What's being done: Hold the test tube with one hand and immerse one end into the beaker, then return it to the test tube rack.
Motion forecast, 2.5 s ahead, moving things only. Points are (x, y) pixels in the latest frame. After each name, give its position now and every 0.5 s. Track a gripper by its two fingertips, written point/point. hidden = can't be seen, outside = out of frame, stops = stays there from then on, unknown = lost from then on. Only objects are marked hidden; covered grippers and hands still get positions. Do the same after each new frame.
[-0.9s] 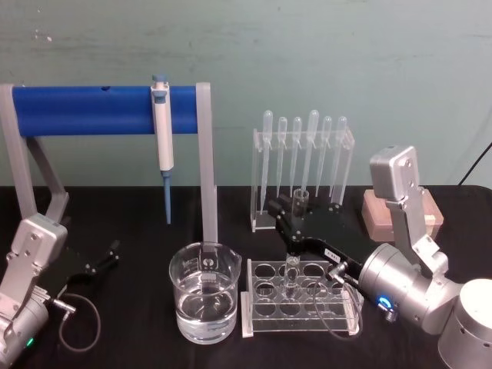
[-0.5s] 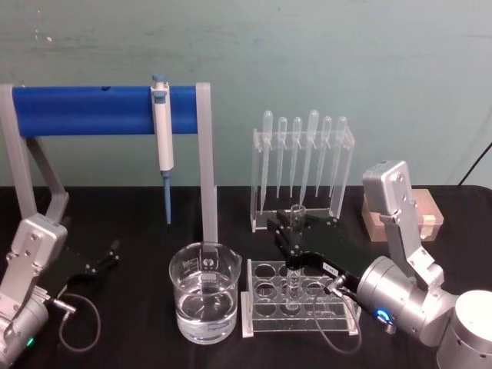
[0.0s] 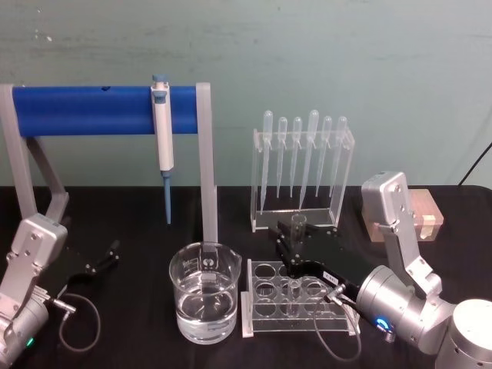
glass test tube: (296, 268) (290, 272) stops
right gripper: (271, 231)/(281, 224) (268, 238)/(288, 223) (313, 204)/(348, 191) (358, 171)/(408, 160) (385, 206)/(438, 191) (387, 220)/(440, 203)

